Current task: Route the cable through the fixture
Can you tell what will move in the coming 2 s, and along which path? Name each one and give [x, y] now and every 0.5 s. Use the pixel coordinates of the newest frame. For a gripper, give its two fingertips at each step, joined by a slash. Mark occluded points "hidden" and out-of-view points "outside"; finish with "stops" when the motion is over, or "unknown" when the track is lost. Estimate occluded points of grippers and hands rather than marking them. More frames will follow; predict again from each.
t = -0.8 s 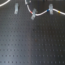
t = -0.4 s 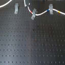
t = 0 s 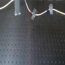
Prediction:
robot gripper: outside outside [13, 1]/[13, 0] [14, 2]/[13, 1] [13, 5]/[12, 3]

